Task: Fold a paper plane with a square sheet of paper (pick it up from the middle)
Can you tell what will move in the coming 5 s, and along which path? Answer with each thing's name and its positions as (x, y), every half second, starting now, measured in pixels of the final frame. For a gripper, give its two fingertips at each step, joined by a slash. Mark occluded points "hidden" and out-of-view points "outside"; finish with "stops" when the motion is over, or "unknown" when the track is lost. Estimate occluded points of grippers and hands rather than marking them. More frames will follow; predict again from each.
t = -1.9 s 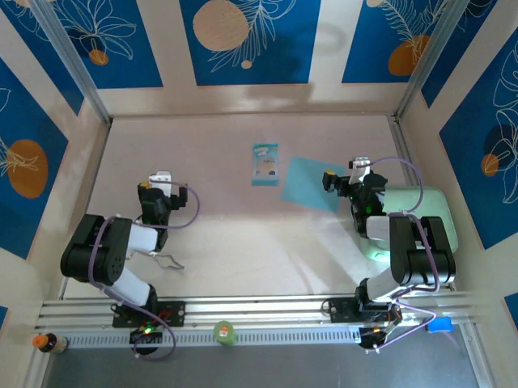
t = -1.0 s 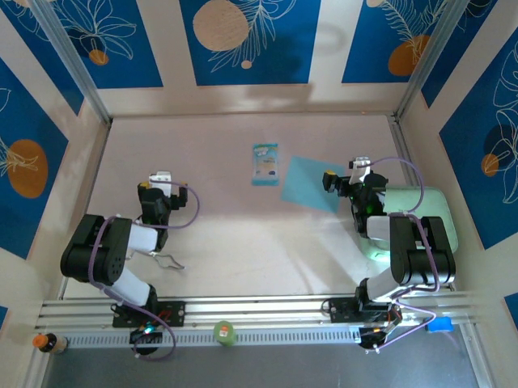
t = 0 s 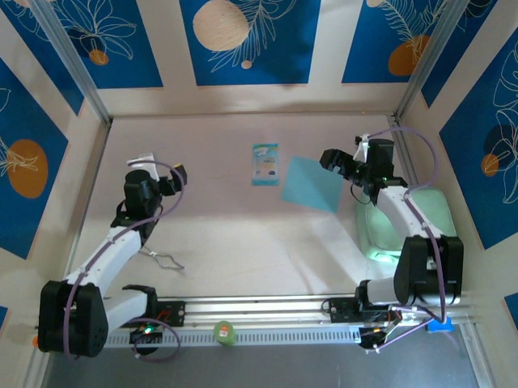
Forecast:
light blue square paper sheet: (314, 183) (314, 183) (307, 198) (295, 219) (286, 230) (273, 234) (266, 236) (263, 236) (259, 235) stops
robot's left gripper: (150, 172)/(178, 167) (184, 186)/(205, 180) (183, 195)/(203, 186) (180, 199)/(200, 189) (181, 207)/(202, 198) (184, 211)/(202, 202) (192, 216)/(207, 208) (203, 224)/(220, 217) (212, 220)/(228, 214) (238, 221)/(258, 220) (248, 231)/(272, 232)
robot's right gripper: (324, 158)/(345, 167) (303, 171)/(320, 184) (297, 187)/(313, 198) (280, 228)/(298, 236) (284, 221)/(303, 229) (276, 232)/(294, 238) (261, 232)/(279, 239) (263, 228)/(281, 238) (257, 221)/(273, 234) (287, 214)/(306, 227) (302, 209)/(320, 223)

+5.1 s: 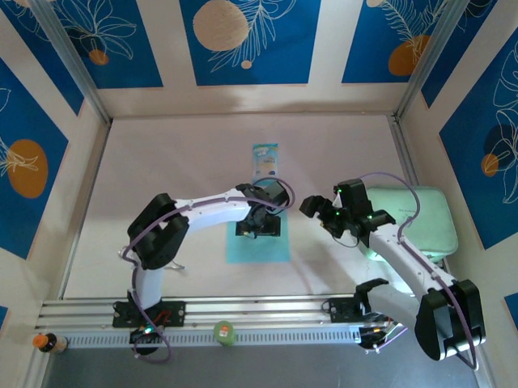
light blue square paper sheet: (258, 234) (258, 234) (257, 234) (256, 233) (259, 223) (264, 218) (266, 221) (266, 226) (265, 229) (262, 231) (261, 232)
robot's left gripper: (247, 232)/(271, 233) (245, 232)/(271, 233) (245, 233)/(269, 233) (247, 232)/(264, 233) (252, 225)/(264, 224) (256, 216)/(266, 214) (264, 220)/(271, 216) (258, 229)/(267, 224) (248, 230)/(260, 227) stops
robot's right gripper: (304, 209)/(322, 223) (302, 217)/(320, 231) (298, 215)/(316, 229) (297, 212)/(316, 224) (308, 200)/(323, 210) (305, 200)/(319, 208) (297, 201)/(310, 211) (284, 208)/(296, 216) (279, 213)/(292, 221) (278, 216)/(291, 224) (280, 222)/(288, 227)

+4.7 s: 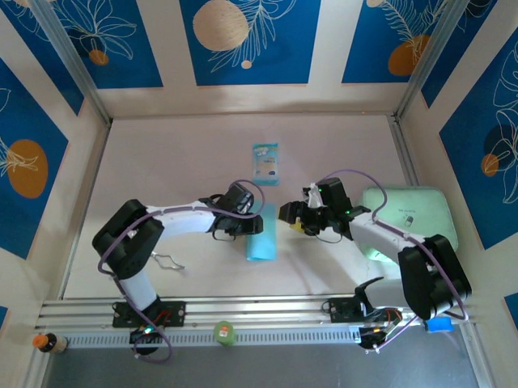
robot's right gripper: (278, 217)/(291, 224) (281, 224)/(285, 226) (270, 228)/(272, 229) (271, 231)/(271, 231) (270, 231)/(271, 231) (270, 230)/(271, 231) (284, 202)/(287, 204) (294, 209)/(298, 211) stops

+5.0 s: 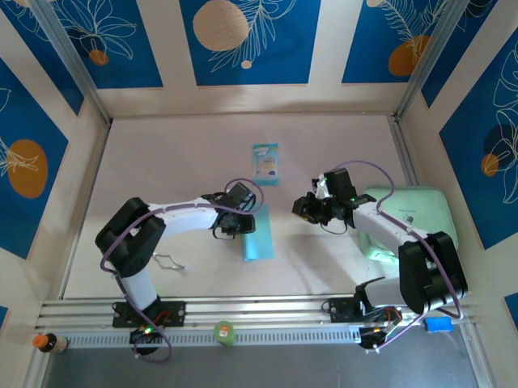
robot's right gripper: (293, 211)/(296, 213) (292, 212)/(296, 214) (291, 213)/(295, 215) (290, 215)/(294, 217) (290, 215)/(294, 217) (289, 216)/(293, 218) (287, 219)/(291, 221) (285, 219)/(288, 221) (274, 225)/(274, 225) (266, 227)/(266, 227) (263, 229)/(263, 229)

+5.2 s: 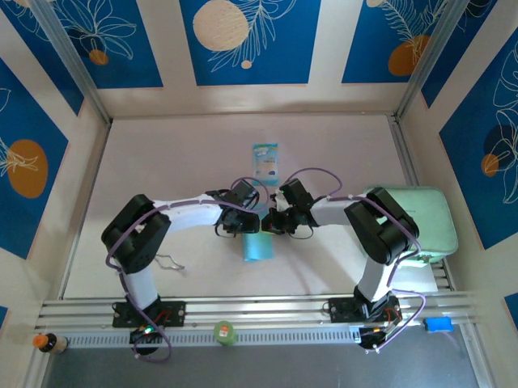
robot's left gripper: (240, 228)/(253, 228) (235, 211)/(250, 210) (255, 214)/(255, 214) (254, 220)/(254, 219) (249, 229)/(249, 228) (249, 221)/(250, 221) (247, 223)/(247, 223) (246, 217)/(246, 217) (243, 217)/(244, 216) (247, 211)/(248, 211) (242, 208)/(242, 208)

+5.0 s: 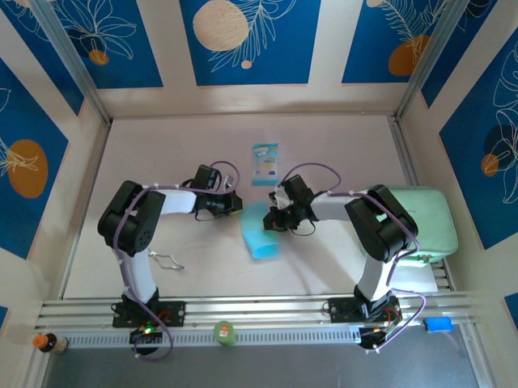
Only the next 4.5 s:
robot's left gripper: (242, 208)/(243, 208) (233, 200)/(233, 199) (230, 197)/(231, 197) (242, 209)/(243, 209) (256, 224)/(256, 224) (253, 238)/(253, 238) (246, 245)/(246, 245) (256, 242)/(256, 242) (247, 253)/(248, 253) (256, 248)/(257, 248)

